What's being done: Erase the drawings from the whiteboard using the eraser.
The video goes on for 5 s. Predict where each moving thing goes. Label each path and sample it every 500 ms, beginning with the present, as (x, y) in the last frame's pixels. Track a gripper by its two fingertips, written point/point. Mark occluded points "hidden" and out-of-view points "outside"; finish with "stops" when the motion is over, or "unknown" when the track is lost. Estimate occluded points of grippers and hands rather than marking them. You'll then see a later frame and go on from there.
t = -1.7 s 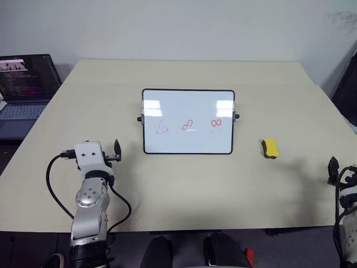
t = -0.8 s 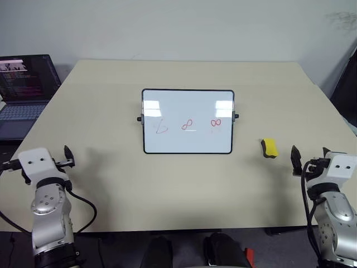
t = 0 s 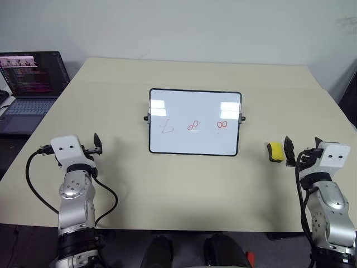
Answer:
left gripper: (67, 137)/(95, 133) (95, 115)/(121, 119) (128, 98)/(150, 112) (157, 107)/(171, 127) (185, 116)/(192, 141) (203, 121)/(206, 150) (204, 122)/(206, 151) (203, 124)/(206, 153) stops
right gripper: (287, 136)/(316, 137) (287, 141)/(316, 142) (283, 149)/(310, 147) (277, 147)/(303, 144) (271, 144)/(296, 141) (268, 143)/(290, 139) (268, 144)/(285, 140) (268, 144)/(281, 140) (267, 142)/(280, 139) (266, 141)/(279, 137) (264, 142)/(278, 138)

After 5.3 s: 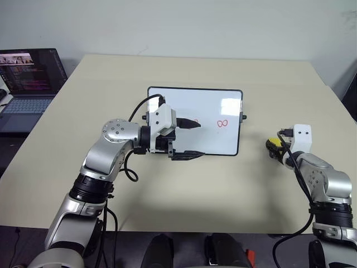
yellow and black eraser: (275, 147) (270, 147) (236, 147) (180, 135) (165, 126) (163, 134) (161, 136) (160, 126) (167, 122) (168, 129) (167, 127)
left gripper: (201, 126)/(205, 154) (193, 128)/(198, 155) (154, 134)/(167, 153) (132, 142)/(149, 158) (139, 139)/(153, 156) (139, 137)/(154, 154) (139, 138)/(153, 155) (139, 137)/(153, 154) (140, 138)/(154, 155) (143, 139)/(157, 156) (144, 139)/(158, 157)
right gripper: (266, 141)/(279, 138) (261, 141)/(274, 138) (225, 146)/(237, 139) (171, 138)/(180, 130) (159, 129)/(167, 120) (157, 137)/(164, 128) (155, 139)/(162, 129) (154, 129)/(161, 120) (160, 125)/(168, 116) (161, 132)/(169, 123) (160, 130)/(168, 121)

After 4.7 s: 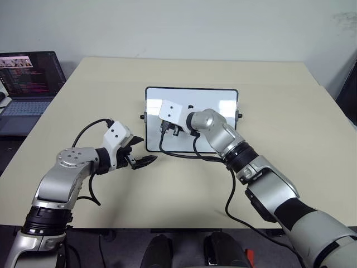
yellow and black eraser: (169, 122) (165, 131) (168, 133) (176, 130) (172, 135) (172, 136) (170, 140) (171, 121) (174, 119) (183, 124) (186, 122)
left gripper: (144, 139)/(157, 156) (145, 140)/(158, 157) (147, 140)/(160, 158) (149, 140)/(162, 158) (151, 142)/(163, 159) (150, 144)/(162, 161) (150, 145)/(162, 162) (150, 145)/(162, 161) (151, 141)/(163, 158) (152, 135)/(163, 152) (151, 135)/(162, 152)
right gripper: (162, 125)/(170, 116) (159, 134)/(166, 124) (161, 137)/(169, 127) (169, 133)/(177, 124) (166, 138)/(173, 128) (166, 139)/(174, 130) (164, 143)/(171, 134) (164, 123)/(172, 114) (165, 122)/(175, 113) (171, 126)/(184, 116) (175, 124)/(187, 114)

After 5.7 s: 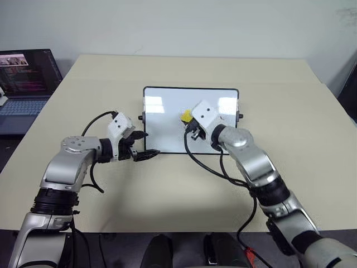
yellow and black eraser: (189, 118) (189, 129) (190, 138) (196, 126) (195, 120) (182, 127) (197, 112) (226, 137) (226, 124) (221, 121) (217, 122)
left gripper: (148, 135)/(160, 151) (151, 133)/(162, 151) (152, 134)/(163, 151) (151, 142)/(161, 160) (152, 140)/(162, 158) (154, 133)/(165, 150) (161, 126)/(172, 143) (170, 125)/(181, 142) (173, 123)/(183, 141) stops
right gripper: (181, 121)/(191, 112) (182, 131)/(191, 123) (183, 141)/(192, 132) (189, 128)/(198, 120) (188, 123)/(197, 114) (175, 129)/(184, 121) (186, 112)/(199, 105) (214, 137)/(228, 130) (217, 126)/(229, 118) (213, 122)/(224, 115) (209, 124)/(220, 116)

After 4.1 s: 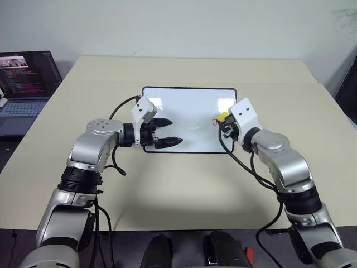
yellow and black eraser: (225, 119) (220, 121) (216, 123) (219, 114) (218, 133) (226, 122) (218, 135) (215, 137) (229, 139) (255, 141) (280, 143)
left gripper: (173, 123)/(183, 140) (173, 123)/(183, 141) (173, 124)/(184, 141) (170, 125)/(180, 142) (169, 126)/(179, 143) (169, 127)/(179, 143) (170, 127)/(180, 144) (172, 127)/(182, 144) (182, 125)/(191, 144) (197, 124)/(205, 145) (211, 123)/(219, 147)
right gripper: (216, 121)/(228, 113) (212, 123)/(223, 115) (208, 124)/(219, 117) (211, 116)/(221, 108) (211, 135)/(221, 127) (218, 123)/(229, 116) (211, 137)/(220, 129) (208, 139)/(218, 131) (222, 139)/(233, 132) (246, 139)/(259, 134) (270, 139)/(285, 136)

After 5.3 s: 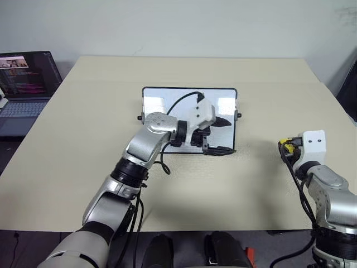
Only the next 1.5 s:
yellow and black eraser: (287, 146) (283, 148) (277, 152) (282, 153)
left gripper: (231, 125)/(236, 151) (232, 136)/(234, 162) (217, 126)/(224, 151) (127, 130)/(152, 138)
right gripper: (278, 142)/(292, 139) (274, 142)/(289, 140) (260, 130)/(289, 122) (249, 149)/(279, 151)

